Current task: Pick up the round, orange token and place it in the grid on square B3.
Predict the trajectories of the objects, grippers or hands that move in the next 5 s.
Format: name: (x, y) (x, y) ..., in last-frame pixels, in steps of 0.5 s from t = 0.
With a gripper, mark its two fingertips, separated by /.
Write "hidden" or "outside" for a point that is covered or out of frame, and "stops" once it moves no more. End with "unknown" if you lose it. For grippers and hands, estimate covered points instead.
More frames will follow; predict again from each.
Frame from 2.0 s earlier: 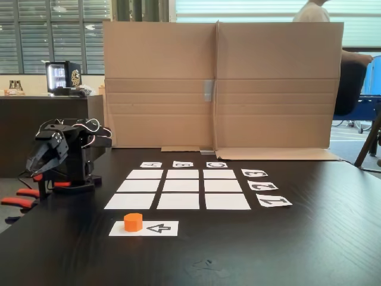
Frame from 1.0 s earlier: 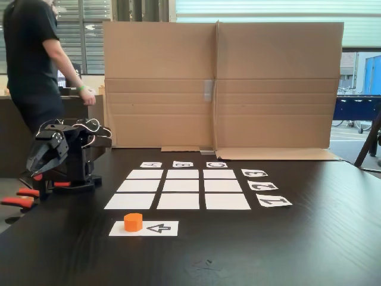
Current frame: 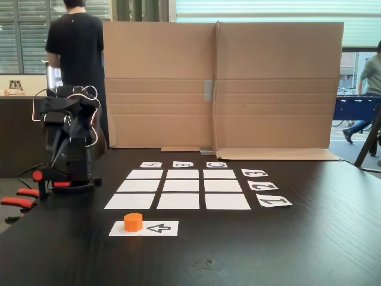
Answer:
orange token: (133, 222) (133, 222) (133, 222) (133, 222) (133, 222) (133, 222) (133, 222) (133, 222) (131, 222) (131, 222) (139, 188)
gripper: (50, 168)/(50, 168) (63, 167)/(62, 164) (75, 168)/(82, 167) (86, 177)/(105, 181) (95, 185)/(123, 189) (110, 199)/(143, 207) (121, 206)/(155, 216) (122, 214)/(157, 224) (125, 219)/(150, 227) (124, 222)/(132, 225) (130, 195)/(139, 195)

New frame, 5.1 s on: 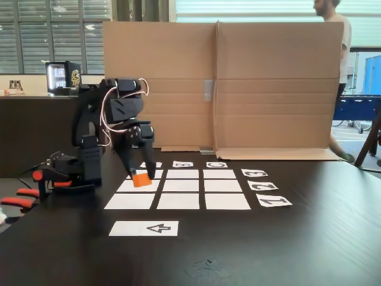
orange token: (142, 180) (168, 140) (182, 123) (179, 138) (177, 153) (178, 166) (181, 168) stops
gripper: (136, 185)/(144, 184) (170, 138)/(178, 134) (176, 122)/(182, 118) (170, 138)/(176, 136) (170, 156)/(176, 154) (170, 170)/(177, 169) (175, 169)/(180, 168) (174, 171)/(182, 169) (170, 162)/(192, 154) (164, 148)/(186, 129) (106, 154)/(110, 145)

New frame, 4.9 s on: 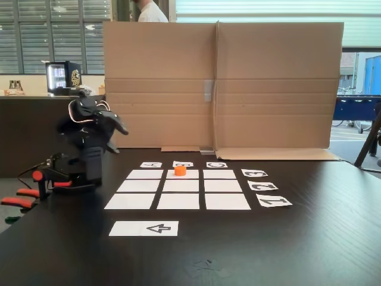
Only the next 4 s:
gripper: (124, 156)/(132, 143) (55, 170)/(55, 170) (33, 180)/(33, 180) stops

